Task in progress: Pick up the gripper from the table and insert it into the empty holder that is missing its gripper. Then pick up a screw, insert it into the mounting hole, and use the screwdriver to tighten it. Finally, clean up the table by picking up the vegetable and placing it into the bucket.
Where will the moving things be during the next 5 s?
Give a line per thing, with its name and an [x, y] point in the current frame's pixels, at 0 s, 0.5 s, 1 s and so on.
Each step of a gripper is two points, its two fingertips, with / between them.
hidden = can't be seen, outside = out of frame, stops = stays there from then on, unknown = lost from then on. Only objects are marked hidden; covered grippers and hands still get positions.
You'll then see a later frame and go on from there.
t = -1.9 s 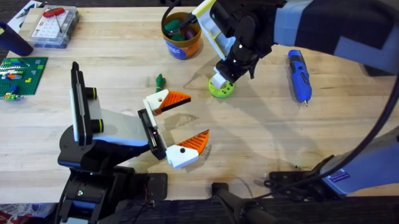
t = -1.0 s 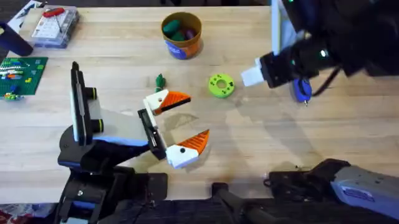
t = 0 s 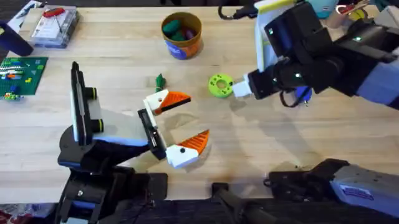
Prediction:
robot's right gripper: [242, 89]/[259, 82] [236, 91]/[253, 84] [229, 88]/[244, 81] [226, 87]/[241, 81] [228, 86]/[239, 81] [231, 84]/[236, 82] stops

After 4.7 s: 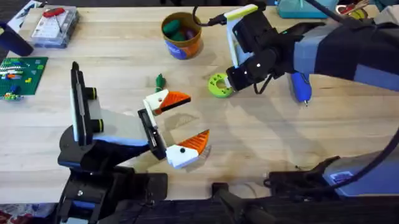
lime green ring with holes: [221, 85] [221, 80] [221, 74] [222, 77] [223, 77] [223, 57] [225, 60] [235, 88] [250, 99] [248, 95] [245, 94]
robot's right gripper: [234, 83]/[234, 83] [234, 83]/[234, 83] [236, 72]/[236, 72] [235, 75]/[235, 75] [238, 83]/[238, 83] [239, 54]/[239, 54] [239, 56]/[239, 56] [245, 57]/[245, 57] stops

